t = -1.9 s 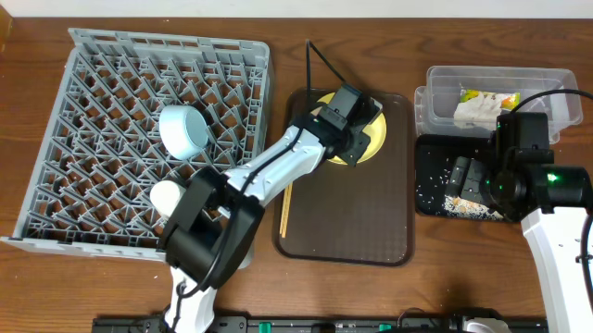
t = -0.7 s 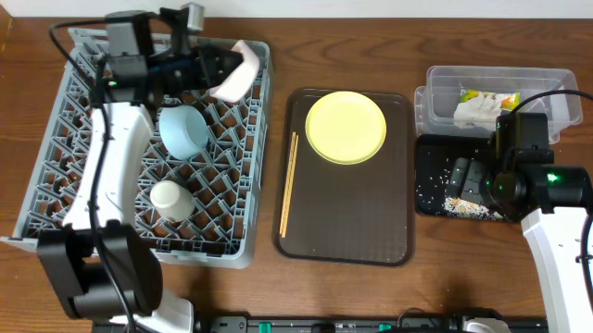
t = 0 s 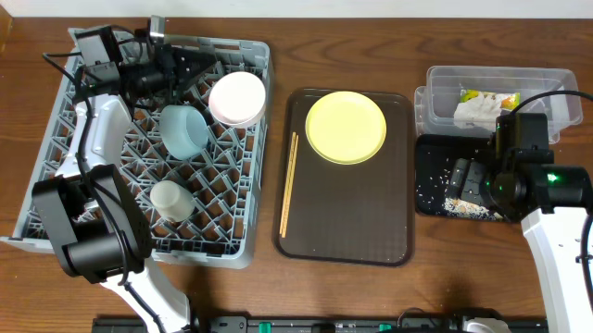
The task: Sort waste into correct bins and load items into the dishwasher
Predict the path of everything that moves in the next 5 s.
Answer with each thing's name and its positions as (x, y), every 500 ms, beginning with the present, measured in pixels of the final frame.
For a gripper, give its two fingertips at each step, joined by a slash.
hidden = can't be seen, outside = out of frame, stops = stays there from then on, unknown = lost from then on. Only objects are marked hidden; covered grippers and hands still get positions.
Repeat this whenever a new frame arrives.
pink bowl: (237, 99) (236, 99) (235, 100) (235, 100) hidden hidden hidden (218, 80) (216, 93) (212, 107) (205, 113)
robot's left gripper: (213, 58)/(213, 58) (219, 42)/(227, 37) (243, 74)/(270, 78) (244, 94)/(268, 101) (245, 105)/(261, 110) (254, 100)/(254, 100) (235, 70)/(236, 70) (219, 72)/(219, 72) (219, 81)/(219, 81) (189, 87)/(192, 79) (161, 66)/(175, 58)

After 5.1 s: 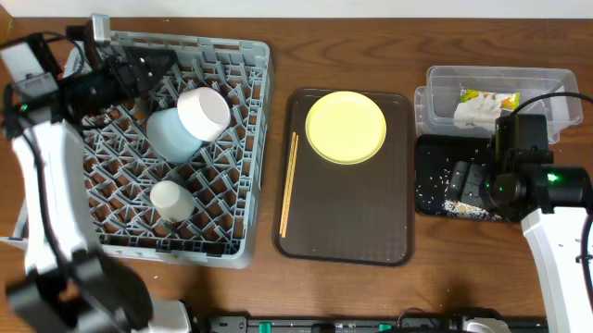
wooden chopstick: (290, 186) (290, 186) (290, 186) (290, 186) (290, 186) (290, 186) (290, 186) (291, 187) (289, 175) (287, 159) (268, 148)
yellow plate: (346, 128) (346, 128) (346, 128) (346, 128) (346, 128) (346, 128) (346, 128) (346, 128) (352, 128) (360, 129) (365, 130)
robot's left gripper: (157, 66)/(176, 58) (211, 140)/(256, 136) (270, 172)/(316, 178) (291, 188)/(331, 196) (286, 185)/(326, 193) (287, 187)/(325, 195) (289, 190)/(328, 198) (288, 195)/(326, 203) (305, 199)/(313, 200) (297, 194)/(298, 194) (256, 158)/(257, 158)

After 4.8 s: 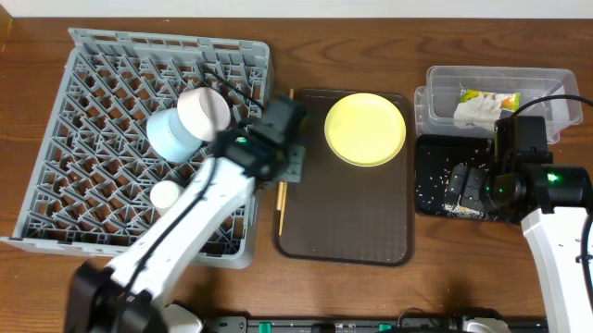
wooden chopstick: (285, 149) (243, 147) (246, 166) (246, 166) (246, 166) (246, 166) (246, 166) (246, 166) (246, 166) (246, 166) hidden
wooden chopstick: (285, 184) (285, 184) (285, 184) (285, 184) (287, 184) (291, 185) (290, 185) (271, 182) (251, 178) (240, 178) (239, 183)
robot's left gripper: (280, 161)/(281, 162) (239, 157)/(242, 158) (234, 153)/(254, 157) (277, 162)/(304, 166) (284, 174)/(309, 178) (285, 179)/(307, 183) (292, 184)/(293, 184) (260, 151)/(262, 151) (237, 145)/(239, 146) (227, 142)/(253, 146) (305, 116)/(334, 135)

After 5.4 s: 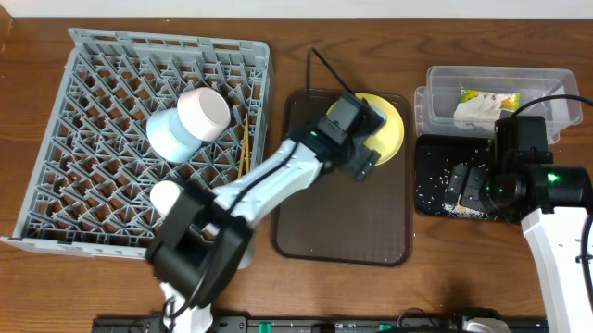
yellow plate: (363, 130) (350, 136) (347, 142) (347, 148) (337, 146) (270, 106) (251, 109) (245, 119) (251, 125) stops
robot's left gripper: (344, 137)/(370, 161) (343, 163)/(358, 177) (354, 192)/(357, 196) (354, 198)/(355, 198) (357, 162)/(358, 163) (283, 107)/(284, 107) (254, 96)/(254, 96) (235, 99)/(243, 96) (186, 116)/(218, 106) (154, 190)/(198, 176) (133, 217)/(188, 209)
robot's right gripper: (454, 191)/(505, 206) (454, 191)/(505, 207) (454, 191)/(505, 207) (454, 193)/(505, 208) (454, 193)/(505, 208) (454, 193)/(505, 208) (454, 193)/(505, 209) (454, 193)/(505, 209) (431, 151)/(479, 158) (425, 174)/(472, 179) (452, 194)/(507, 196)

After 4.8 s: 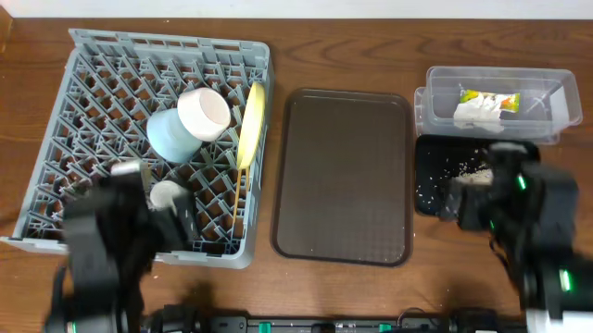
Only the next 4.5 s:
robot's left gripper: (139, 205)/(190, 196) (129, 224)/(186, 216) (129, 224)/(186, 216) (129, 224)/(187, 217) (129, 224)/(187, 217) (129, 224)/(187, 217) (129, 224)/(187, 217) (149, 217)/(200, 211) (173, 189)/(219, 189) (172, 189)/(218, 189)
robot's right gripper: (440, 183)/(492, 186) (454, 210)/(510, 212) (452, 228)/(507, 231) (455, 193)/(511, 194) (437, 184)/(488, 180) (430, 191)/(479, 188) stops

